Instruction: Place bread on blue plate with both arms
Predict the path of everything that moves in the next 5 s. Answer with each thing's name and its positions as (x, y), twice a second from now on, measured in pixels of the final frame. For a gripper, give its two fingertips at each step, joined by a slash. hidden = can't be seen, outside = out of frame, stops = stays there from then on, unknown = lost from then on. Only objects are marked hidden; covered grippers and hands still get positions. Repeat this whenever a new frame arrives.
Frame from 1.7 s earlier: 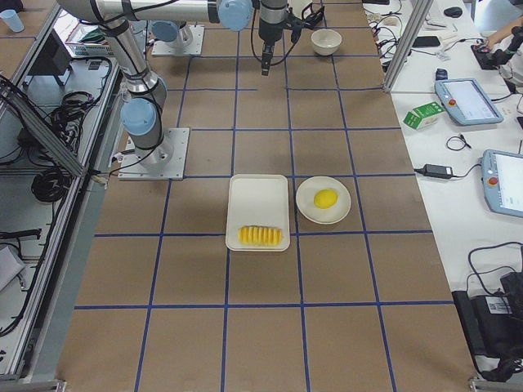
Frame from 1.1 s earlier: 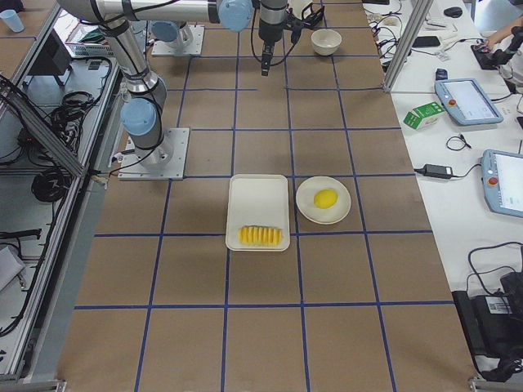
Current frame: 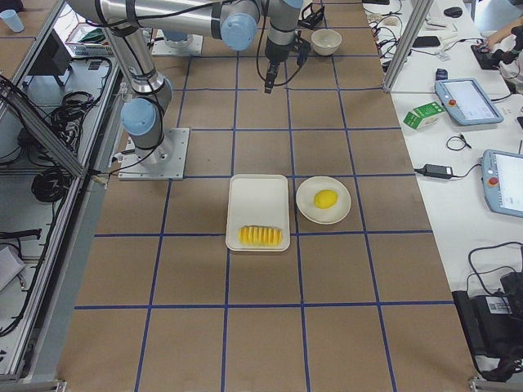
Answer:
yellow ridged bread: (261, 236) (261, 236) (261, 236) (261, 236) (261, 236) (261, 236) (261, 231) (262, 218) (263, 203) (270, 177) (277, 151)
left gripper: (267, 93)/(269, 88) (265, 138)/(267, 132) (263, 183)/(265, 176) (260, 218)/(262, 211) (261, 233)/(262, 224) (259, 241)/(261, 230) (259, 241)/(260, 229) (261, 224)/(262, 215) (263, 207)/(264, 199) (269, 180)/(270, 173) (276, 153)/(277, 147)

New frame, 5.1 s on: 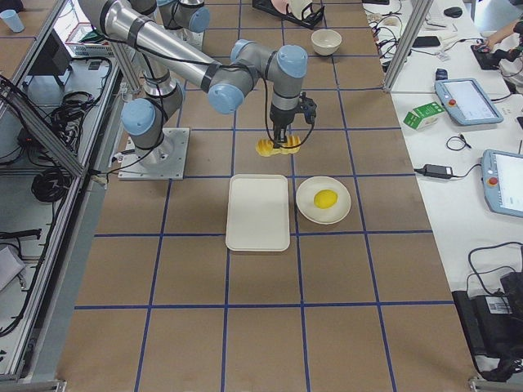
yellow ridged bread: (278, 146) (278, 140) (278, 133) (278, 126) (277, 117) (279, 102) (280, 91) (282, 83) (283, 76) (282, 79) (282, 81)
blue plate: hidden hidden hidden (289, 43) (285, 66) (286, 82) (287, 87) stops
left gripper: (277, 149)/(278, 142) (277, 142)/(278, 136) (278, 136)/(278, 129) (277, 128)/(278, 122) (276, 118)/(277, 112) (278, 104)/(279, 98) (279, 93)/(280, 87) (281, 85)/(282, 80) (282, 79)/(283, 73) (283, 82)/(283, 76) (283, 85)/(283, 79)
right gripper: outside outside outside (292, 34)/(292, 30) (288, 57)/(288, 53) (288, 71)/(288, 67) outside outside outside outside outside

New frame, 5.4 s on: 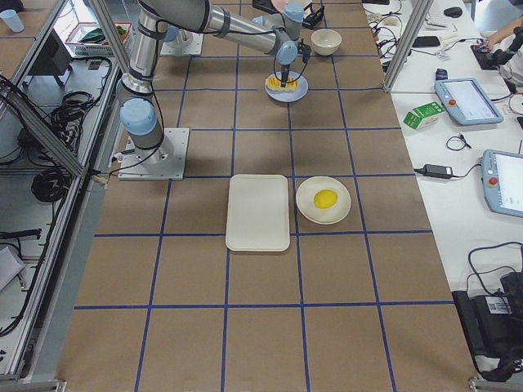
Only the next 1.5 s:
left gripper: (284, 87)/(284, 81) (289, 84)/(289, 78) (290, 80)/(290, 75) (282, 75)/(282, 70)

